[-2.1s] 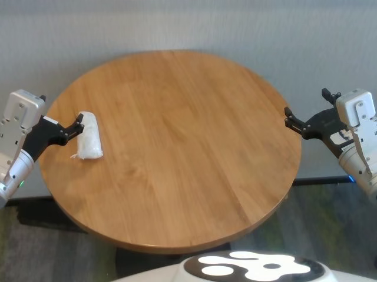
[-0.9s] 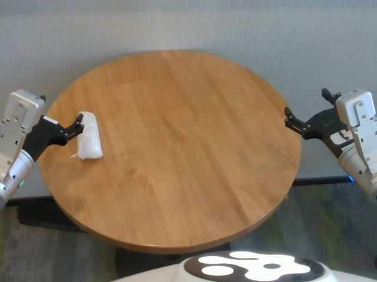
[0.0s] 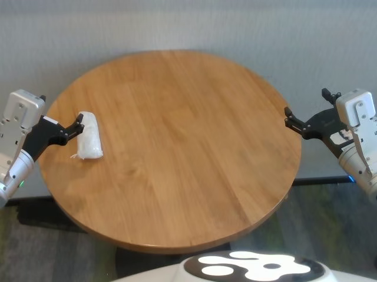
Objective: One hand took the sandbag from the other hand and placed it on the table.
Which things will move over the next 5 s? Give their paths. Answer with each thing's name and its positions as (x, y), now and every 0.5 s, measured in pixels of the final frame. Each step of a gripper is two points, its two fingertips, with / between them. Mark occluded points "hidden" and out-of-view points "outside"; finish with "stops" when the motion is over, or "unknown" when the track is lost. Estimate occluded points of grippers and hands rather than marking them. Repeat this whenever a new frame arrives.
left gripper: (43, 96)/(81, 115) (44, 98)/(81, 116) (42, 106)/(81, 122) (52, 113)/(90, 124) (61, 118)/(99, 126) (70, 120)/(107, 127) (72, 127)/(108, 132) (72, 131)/(108, 135) (72, 134)/(108, 139) (72, 137)/(108, 142) (75, 139)/(111, 143)

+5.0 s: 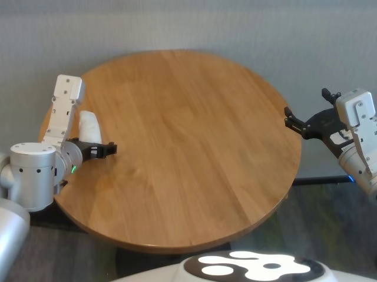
white sandbag: (90, 135) (91, 134) (92, 133) (95, 130) (95, 130) (95, 130) (95, 130) (95, 129) (100, 122) (107, 112) (114, 102)
left gripper: (75, 139)/(111, 143) (77, 139)/(112, 143) (78, 139)/(111, 143) (83, 140)/(107, 142) (84, 140)/(106, 142) (84, 140)/(106, 142) (84, 140)/(106, 142) (83, 138)/(105, 141) (87, 131)/(109, 136) (94, 121)/(115, 128) (100, 111)/(121, 119)

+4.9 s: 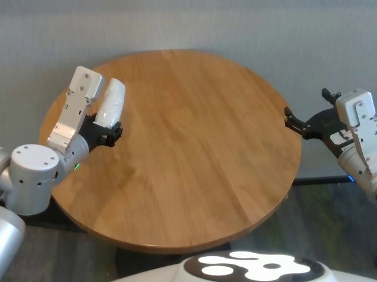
white sandbag: (111, 106) (125, 86) (138, 76) (162, 67) (180, 70) (191, 79) (202, 88) (207, 92) (208, 92) stops
left gripper: (97, 115)/(118, 123) (110, 97)/(132, 106) (124, 88)/(145, 98) (146, 79)/(167, 91) (162, 83)/(184, 96) (172, 90)/(192, 105) (181, 98)/(201, 115) (186, 101)/(205, 119) (187, 102)/(206, 120) stops

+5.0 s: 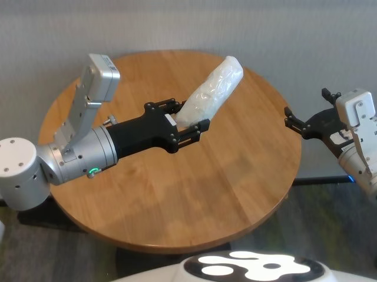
right gripper: (286, 108)/(324, 90) (286, 108)/(324, 90) (286, 108)/(324, 90) (269, 110)/(305, 89) (249, 113)/(284, 87) (241, 123)/(272, 94) (236, 130)/(264, 100) (238, 134)/(262, 106) (235, 129)/(257, 107) (227, 132)/(245, 112) (238, 120)/(252, 106)

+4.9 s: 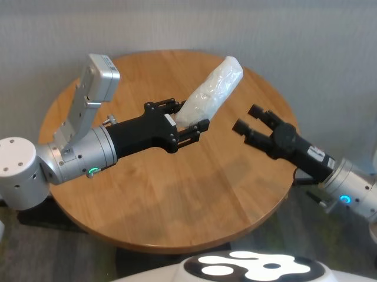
right gripper: (235, 124)/(250, 109) (249, 102)/(259, 94) (250, 86)/(254, 86) (240, 80)/(243, 82) (230, 83)/(235, 85) (222, 85)/(228, 87) (216, 81)/(222, 84) (211, 77)/(217, 81) stops

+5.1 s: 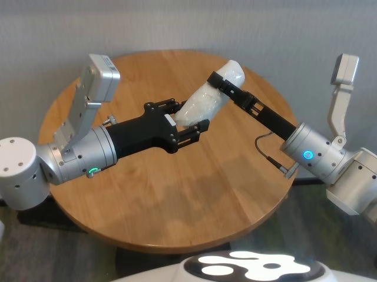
left gripper: (188, 103)/(208, 122) (188, 103)/(208, 122) (188, 103)/(208, 122) (189, 103)/(208, 123) (189, 103)/(209, 123) (189, 103)/(209, 123) (189, 103)/(209, 123) (188, 101)/(210, 126) (187, 98)/(212, 130) stops

